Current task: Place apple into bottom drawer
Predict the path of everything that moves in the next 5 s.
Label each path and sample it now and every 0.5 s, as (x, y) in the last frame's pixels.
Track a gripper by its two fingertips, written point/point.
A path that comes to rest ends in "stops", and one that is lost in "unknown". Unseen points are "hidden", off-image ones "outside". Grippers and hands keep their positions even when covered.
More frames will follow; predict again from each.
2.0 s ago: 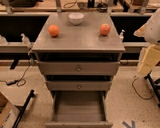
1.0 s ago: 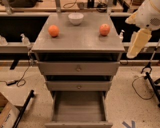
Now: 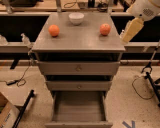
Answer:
robot gripper: (122, 43)/(126, 11) (113, 41)/(124, 15) (110, 40)/(124, 17) (109, 40)/(124, 20) (108, 40)/(123, 22) (104, 40)/(119, 23) (99, 39)/(114, 23) (98, 36)/(113, 22) (97, 34)/(111, 22) (96, 33)/(108, 22) (97, 32)/(106, 23)

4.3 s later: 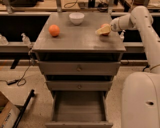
red apple: (105, 30) (105, 29) (104, 29) (104, 28) (107, 26) (114, 28) (118, 43) (119, 59) (116, 63) (113, 68) (110, 81)
robot gripper: (96, 33)/(109, 22) (97, 32)/(107, 23) (97, 32)/(104, 24) (99, 31)/(103, 24) (102, 30)/(106, 23) (108, 34)/(112, 24) (112, 49)/(116, 38) (113, 65)/(116, 54) (111, 69)/(114, 58) (108, 75)/(111, 64) (105, 87)/(108, 77)

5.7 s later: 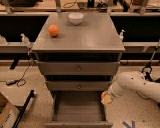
red apple: (107, 97) (105, 97) (102, 98) (99, 98) (96, 99) (95, 101) (94, 102) (92, 102) (88, 103) (87, 102) (85, 101)
robot gripper: (102, 103)/(104, 94) (100, 103)/(103, 95) (97, 104)/(99, 95) (94, 104)/(96, 95) (92, 105)/(94, 96) (91, 106)/(92, 98) (90, 107)/(92, 99) (88, 108)/(90, 100) (84, 108)/(86, 101) (82, 107)/(85, 100) (81, 105)/(83, 98)

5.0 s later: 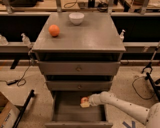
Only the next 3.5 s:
red apple: (85, 101) (85, 103) (84, 105) (83, 107) (82, 107) (80, 109) (80, 110) (76, 112)
robot gripper: (81, 105)/(83, 98) (80, 107)/(83, 100) (80, 110)/(82, 103) (79, 111)/(81, 104) (78, 111)/(80, 105) (77, 112)/(79, 106) (77, 113)/(78, 107) (76, 115)/(80, 107)

